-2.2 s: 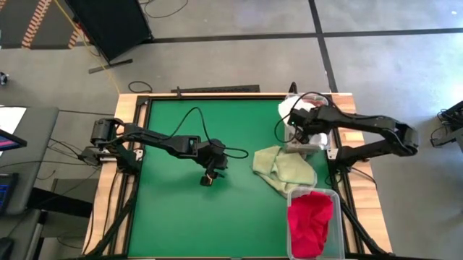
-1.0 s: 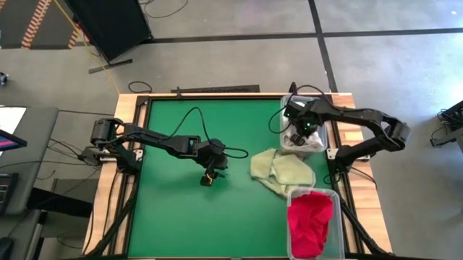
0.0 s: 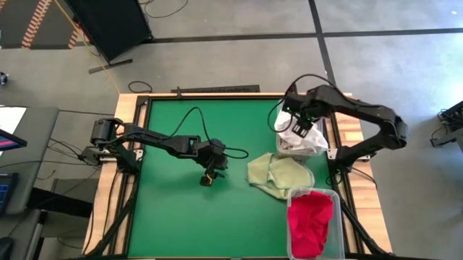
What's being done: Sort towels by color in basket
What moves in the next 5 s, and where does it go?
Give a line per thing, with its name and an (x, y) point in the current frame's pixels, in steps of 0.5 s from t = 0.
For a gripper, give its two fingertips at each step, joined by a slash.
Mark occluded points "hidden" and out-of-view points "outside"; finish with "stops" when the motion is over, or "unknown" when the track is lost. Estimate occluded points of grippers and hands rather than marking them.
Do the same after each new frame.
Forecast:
light green towel: (279, 175) (279, 175) (279, 175) (279, 175) (279, 175) (264, 172) (243, 168) (238, 171) (233, 173) (230, 175) (231, 177)
robot's left gripper: (227, 170)/(225, 178) (228, 170)/(225, 178) (240, 174)/(236, 182) (252, 176)/(248, 184) (261, 178)/(256, 188) (244, 176)/(244, 176) (214, 169)/(214, 169) (210, 165)/(210, 165) (220, 162)/(220, 162) (222, 176)/(222, 176) (236, 173)/(232, 178)
robot's right gripper: (306, 122)/(312, 114) (297, 127)/(301, 120) (287, 153)/(289, 146) (278, 170)/(279, 163) (276, 171)/(276, 163) (276, 171)/(276, 164) (277, 172)/(277, 165) (277, 172)/(277, 165) (278, 176)/(278, 169) stops

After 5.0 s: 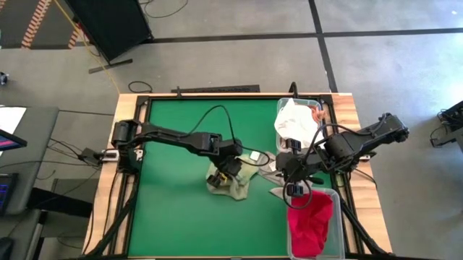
light green towel: (231, 177) (231, 178) (231, 179) (234, 177) (251, 151) (277, 120) (292, 114) (297, 119) stops
robot's left gripper: (236, 173)/(232, 178) (239, 170)/(231, 182) (235, 175)/(227, 187) (233, 179)/(232, 180) (252, 150)/(251, 152) (277, 118)/(277, 120) (290, 113)/(289, 115) (293, 121)/(292, 123) (292, 122)/(291, 125) stops
robot's right gripper: (277, 177)/(277, 169) (276, 177)/(276, 169) (275, 176)/(275, 168) (276, 176)/(277, 168) (291, 184)/(293, 177) (298, 194)/(300, 187) (303, 204)/(305, 197) (305, 192)/(308, 186) (291, 159)/(296, 153) (288, 135)/(292, 130) (296, 124)/(303, 117)

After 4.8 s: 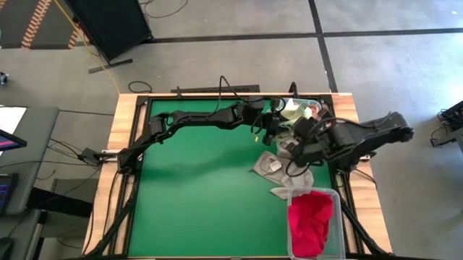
robot's left gripper: (292, 122)/(290, 128) (292, 122)/(290, 128) (292, 122)/(290, 128) (292, 121)/(290, 129) (288, 121)/(285, 133) (252, 130)/(248, 141) (246, 153)/(239, 162) (238, 167)/(231, 175) (238, 169)/(231, 177) (253, 170)/(245, 179) (269, 168)/(262, 178)
robot's right gripper: (294, 125)/(299, 120) (293, 128)/(301, 117) (290, 127)/(298, 117) (291, 124)/(294, 120) (303, 124)/(304, 123) (303, 136)/(304, 135) (300, 140)/(300, 139) (296, 145)/(297, 144) (295, 141)/(299, 135) (297, 131)/(304, 124) (299, 137)/(304, 130)

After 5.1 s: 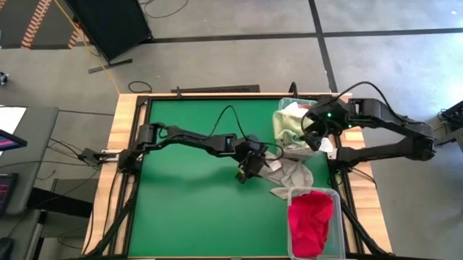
gray towel: (285, 173) (285, 173) (274, 172) (248, 162) (242, 160) (242, 160) (242, 160) (240, 161) (238, 163) (254, 148) (270, 132)
robot's left gripper: (270, 167)/(264, 176) (266, 167)/(261, 175) (246, 165)/(246, 166) (221, 153)/(221, 153) (215, 155)/(215, 155) (216, 156)/(216, 156) (220, 159)/(220, 159) (226, 164)/(226, 164) (236, 166)/(236, 167) (244, 161)/(244, 161) (270, 145)/(269, 146)
robot's right gripper: (299, 139)/(304, 131) (296, 145)/(301, 136) (295, 151)/(299, 141) (291, 159)/(292, 148) (279, 180)/(280, 167) (259, 182)/(262, 170) (250, 175)/(255, 165) (243, 171)/(248, 161) (238, 171)/(242, 161) (243, 164)/(247, 153) (265, 139)/(272, 128)

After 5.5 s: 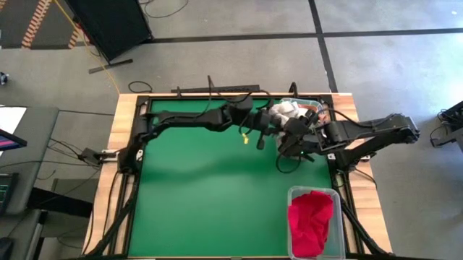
white towel: hidden hidden (305, 134) (305, 134) (305, 134) (301, 138) (297, 141) stops
light green towel: (294, 129) (294, 129) (293, 129) (292, 128) (292, 127) (285, 129) (280, 130) stops
gray towel: (287, 116) (296, 117) (298, 118) (302, 121) (303, 123) (299, 124) stops
clear plastic basket: (301, 129) (301, 129) (301, 129) (300, 129) (300, 129) (296, 131) (292, 133) stops
robot's left gripper: (288, 133)/(288, 134) (300, 130)/(300, 131) (293, 131)/(290, 138) (277, 129)/(273, 138) (245, 125)/(240, 135) (225, 123)/(222, 133) (219, 120)/(217, 130) (214, 122)/(212, 133) (206, 133)/(204, 144) (198, 142)/(196, 152) (194, 146)/(193, 156)
robot's right gripper: (279, 131)/(288, 120) (296, 124)/(298, 122) (306, 122)/(308, 120) (308, 130)/(310, 128) (303, 136)/(305, 135) (296, 137)/(302, 132) (298, 138)/(304, 131) (307, 139)/(310, 130) (316, 141)/(317, 132) (323, 144)/(322, 134) (323, 145)/(321, 135)

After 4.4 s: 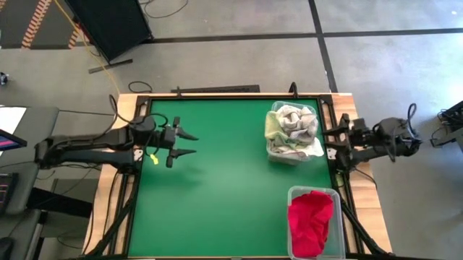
robot's left gripper: (199, 141)/(197, 151) (195, 145)/(194, 155) (191, 151)/(190, 160) (189, 150)/(188, 160) (189, 149)/(188, 158) (187, 153)/(187, 162) stops

